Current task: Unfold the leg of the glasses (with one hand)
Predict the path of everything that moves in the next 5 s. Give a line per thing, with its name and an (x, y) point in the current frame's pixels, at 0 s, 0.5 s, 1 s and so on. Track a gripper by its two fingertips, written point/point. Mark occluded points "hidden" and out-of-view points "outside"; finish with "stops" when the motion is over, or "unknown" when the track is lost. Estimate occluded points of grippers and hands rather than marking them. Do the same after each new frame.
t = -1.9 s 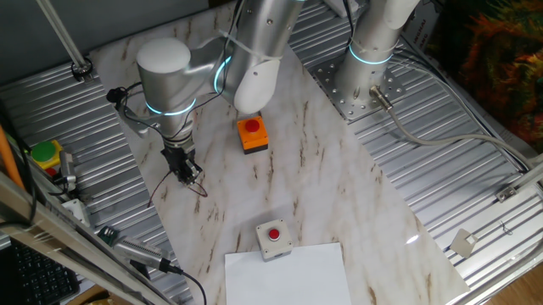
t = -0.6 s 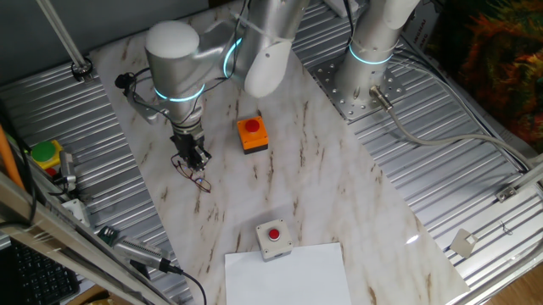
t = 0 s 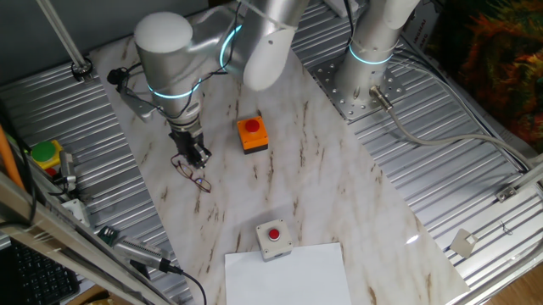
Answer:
gripper: (199, 168)/(194, 163) (212, 158)/(208, 153) (219, 155)/(214, 150) (207, 171)/(203, 166) (206, 176)/(201, 171) (205, 177)/(198, 174) (203, 178)/(195, 179) stops

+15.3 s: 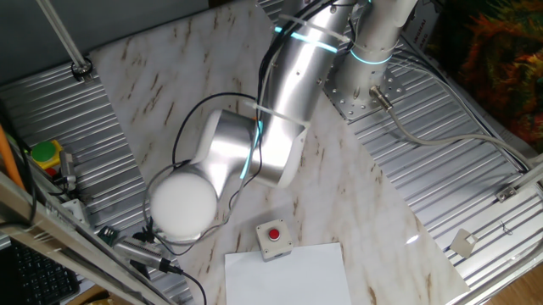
gripper: (201, 181)/(201, 181) (203, 183)/(202, 183) (205, 183)/(205, 183) (206, 182)/(205, 182) (207, 181)/(206, 181) (209, 177)/(209, 177) (212, 174)/(212, 174) (214, 171)/(213, 171) (211, 156)/(210, 156) (208, 141)/(208, 141) (199, 135)/(199, 135)

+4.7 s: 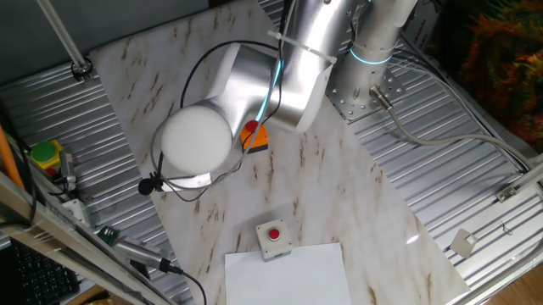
thin-framed glasses: hidden hidden hidden hidden hidden (199, 158) (197, 158) (195, 157) (206, 174) (209, 179) (210, 179)
gripper: (207, 138)/(206, 138) (196, 136)/(195, 136) (191, 137)/(191, 137) (189, 137)/(189, 137) (190, 135)/(189, 136) (190, 137)/(189, 137) (190, 138)/(190, 138) (191, 139)/(190, 139) (197, 141)/(185, 140) (199, 141)/(184, 139) (195, 141)/(179, 138)

